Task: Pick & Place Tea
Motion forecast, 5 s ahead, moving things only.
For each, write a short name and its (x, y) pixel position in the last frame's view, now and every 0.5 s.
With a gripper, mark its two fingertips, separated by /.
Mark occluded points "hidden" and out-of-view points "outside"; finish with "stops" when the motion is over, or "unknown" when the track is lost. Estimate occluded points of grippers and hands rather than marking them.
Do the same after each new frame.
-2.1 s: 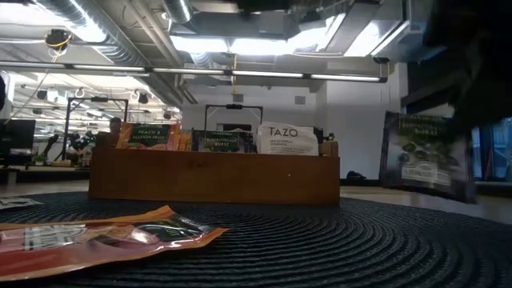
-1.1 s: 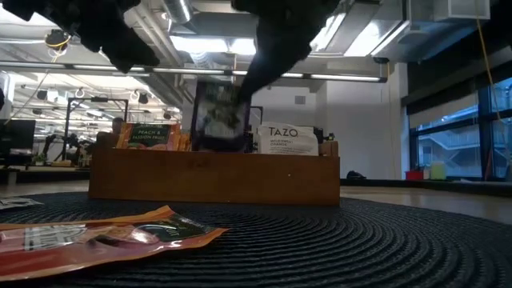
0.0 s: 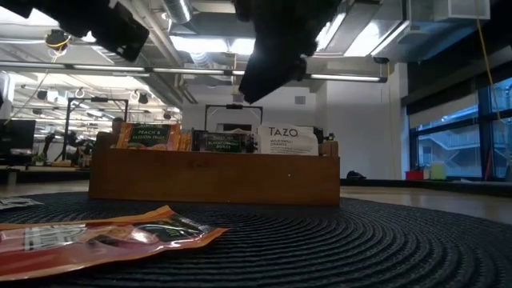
orange peach tea packet: (88, 242) (88, 242) (83, 240) (95, 239) (126, 237) (147, 221) (171, 184) (172, 125) (163, 89) (161, 110) (159, 135)
second dark blackcurrant tea packet: (10, 203) (10, 203) (9, 203) (9, 203) (12, 201) (17, 200) stops
robot's left gripper: (139, 37)/(126, 27) outside (76, 96)/(19, 82) (74, 217)/(4, 220) (135, 230)/(91, 236) (139, 231)/(97, 237) (128, 158)/(86, 153) (126, 16)/(105, 1) (114, 50)/(101, 40) (125, 66)/(115, 58) (133, 84)/(125, 79)
robot's right gripper: (243, 92)/(248, 100) (225, 11)/(240, 52) (207, 160)/(245, 194) (186, 204)/(230, 235) (179, 200)/(223, 231) (209, 222)/(227, 233) (227, 199)/(228, 199) (205, 51)/(205, 51) (195, 73)/(195, 73) (191, 108)/(191, 108) (190, 111)/(193, 111)

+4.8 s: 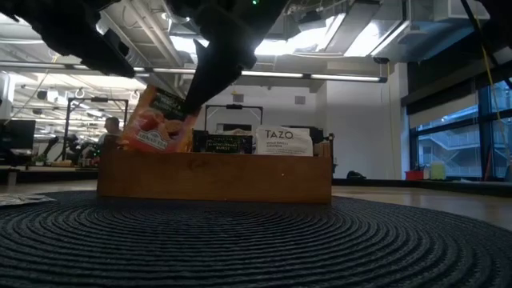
dark blackcurrant tea packet: (224, 164) (224, 164) (222, 164) (222, 164) (222, 164) (225, 164) (231, 164) (237, 164) (243, 164) (250, 164) (254, 164)
orange peach tea packet: (160, 122) (157, 153) (156, 159) (157, 160) (158, 158) (161, 159) (167, 159) (174, 159) (182, 160) (189, 160) hidden
second dark blackcurrant tea packet: (19, 199) (19, 199) (19, 199) (19, 199) (19, 199) (23, 200) (28, 200) (39, 201) (53, 201) (68, 201) (76, 201)
wooden tea box: (214, 174) (214, 174) (213, 174) (212, 174) (212, 174) (216, 174) (223, 174) (230, 174) (238, 174) (246, 174) (252, 174)
round black woven placemat: (242, 238) (242, 238) (242, 238) (242, 238) (242, 238) (244, 238) (247, 238) (251, 238) (257, 238) (263, 238) (267, 238)
robot's left gripper: (132, 74)/(124, 68) (146, 87)/(139, 82) (157, 138)/(150, 136) (154, 127)/(145, 122) (75, 117)/(60, 107) (30, 161)/(5, 155) (16, 207)/outside (38, 200)/(13, 199) (57, 196)/(36, 197) (62, 202)/(42, 204) (68, 219)/(50, 222)
robot's right gripper: (189, 108)/(190, 108) (201, 105)/(206, 107) (233, 112)/(238, 115) (235, 114)/(240, 117) (234, 114)/(238, 116) (231, 110)/(236, 114) (215, 92)/(222, 100) (189, 60)/(197, 73) (154, 38)/(162, 53) (104, 76)/(120, 87) (69, 156)/(90, 127)

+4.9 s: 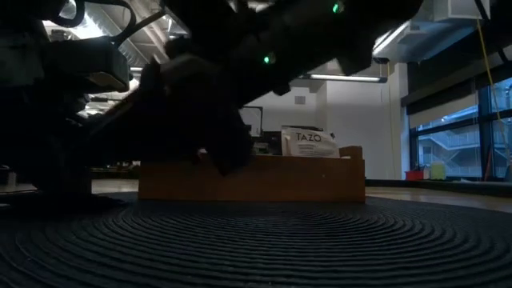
dark blackcurrant tea packet: (254, 164) hidden (256, 164) (257, 164) (240, 164) stops
wooden tea box: (252, 174) (253, 174) (254, 174) (255, 174) (236, 174) stops
round black woven placemat: (266, 238) (267, 238) (268, 238) (269, 238) (254, 238) stops
robot's left gripper: (68, 218)/(51, 222) (69, 218)/(52, 222) (71, 218)/(54, 221) (72, 216)/(54, 220) (73, 114)/(53, 104) outside outside outside outside outside outside
robot's right gripper: (73, 148)/(98, 125) (92, 180)/(98, 146) (78, 204)/(90, 168) (73, 184)/(75, 178) (53, 14)/(53, 14) outside outside outside outside outside outside

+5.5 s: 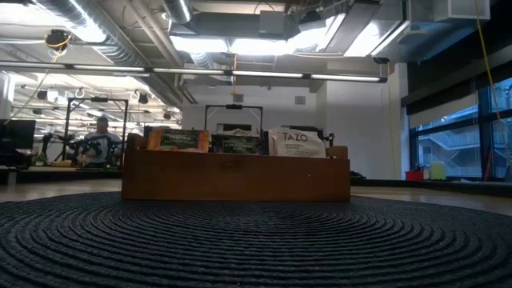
second dark blackcurrant tea packet: hidden hidden hidden hidden hidden hidden hidden hidden hidden (206, 46) (214, 54)
robot's left gripper: outside outside outside outside outside outside outside outside outside (175, 34)/(175, 33) (203, 80)/(202, 79)
robot's right gripper: outside outside outside outside outside outside outside outside outside (254, 44)/(253, 51) (245, 41)/(242, 47)

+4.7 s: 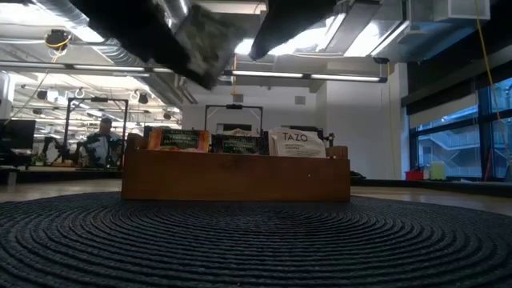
second dark blackcurrant tea packet: (206, 46) (218, 58) (226, 35) (238, 81) (241, 133) (240, 154) (239, 150) (236, 167) stops
robot's left gripper: (186, 61)/(185, 60) (201, 73)/(201, 72) (205, 51)/(204, 49) (164, 94)/(161, 93) (153, 98)/(150, 98) (151, 100)/(148, 99) (148, 102)/(146, 102) (114, 119)/(111, 119) (5, 136)/(4, 136) outside outside
robot's right gripper: (257, 53)/(253, 56) (238, 34)/(238, 42) (228, 25)/(228, 26) (248, 69)/(248, 69) (248, 128)/(247, 127) (245, 149)/(244, 149) (244, 140)/(243, 135) (246, 129)/(244, 125) (254, 121)/(252, 119) (259, 96)/(258, 97) (257, 94)/(257, 96)

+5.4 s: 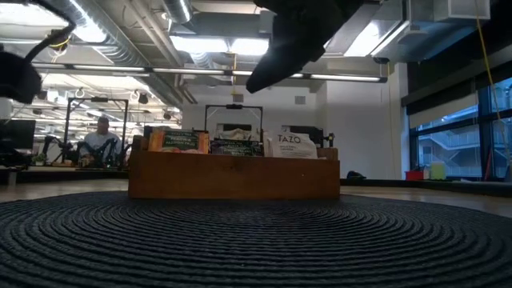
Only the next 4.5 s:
orange peach tea packet: (178, 159) (178, 159) (176, 159) (149, 159) (148, 159) (146, 159) (152, 159) (168, 159) stops
second dark blackcurrant tea packet: (236, 168) (236, 168) (234, 168) (213, 167) (212, 167) (210, 167) (215, 168) (227, 168) stops
silvery white tea packet: hidden (4, 197) (13, 192) hidden (0, 199) (0, 199) hidden (30, 209) (21, 210) (18, 210)
wooden tea box: (234, 174) (234, 174) (232, 174) (203, 174) (202, 174) (200, 174) (208, 174) (226, 174) stops
round black woven placemat: (254, 238) (254, 238) (251, 238) (235, 235) (237, 238) (236, 238) (233, 237) (231, 237) stops
robot's left gripper: outside outside outside outside outside outside outside (30, 204)/(18, 204) outside outside
robot's right gripper: (249, 86)/(250, 89) (263, 118)/(261, 123) (320, 215)/(308, 210) (282, 227)/(273, 220) (285, 230)/(275, 223) (278, 226)/(268, 219) (256, 216)/(250, 211) (244, 209)/(240, 205) (179, 144)/(182, 140) (182, 149)/(185, 144)

